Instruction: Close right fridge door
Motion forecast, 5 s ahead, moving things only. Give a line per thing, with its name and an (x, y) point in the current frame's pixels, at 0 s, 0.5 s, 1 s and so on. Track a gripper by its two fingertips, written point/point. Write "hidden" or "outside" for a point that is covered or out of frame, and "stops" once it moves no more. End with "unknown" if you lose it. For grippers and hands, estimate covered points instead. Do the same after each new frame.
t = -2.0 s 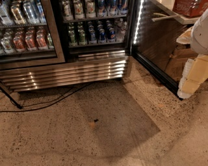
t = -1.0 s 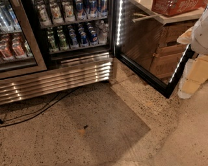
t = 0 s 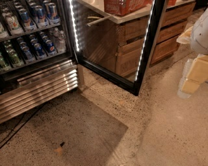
steel-framed glass fridge door: (119, 39) (120, 43) (113, 46) (105, 50) (107, 54) stops
robot gripper: (183, 96)/(177, 41) (183, 96)/(177, 41) (183, 96)/(177, 41) (183, 96)/(177, 41) (183, 96)/(178, 41) (183, 95)/(178, 39) (181, 90)/(179, 35) (188, 79)/(194, 29) (196, 70)/(207, 22) (200, 66)/(207, 19) (203, 60)/(207, 16)

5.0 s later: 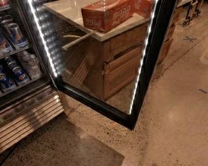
robot gripper: (203, 60)/(207, 16) (198, 48)/(206, 10) (195, 41)/(203, 7) (192, 36)/(199, 5) (189, 32)/(195, 3) (182, 26)/(187, 3) (175, 20)/(179, 3) (170, 16)/(174, 3) stops

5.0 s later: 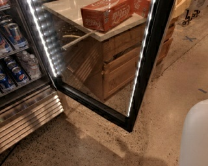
steel-framed glass fridge door: (105, 55) (105, 55) (105, 55) (122, 56) (136, 59) (148, 63) (159, 66) (134, 60) (108, 54) (136, 48) (164, 50)

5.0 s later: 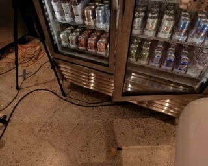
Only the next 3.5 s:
steel-framed glass fridge door: (164, 50) (175, 54) (179, 57) (176, 56) (173, 55) (171, 55) (165, 55) (161, 54)

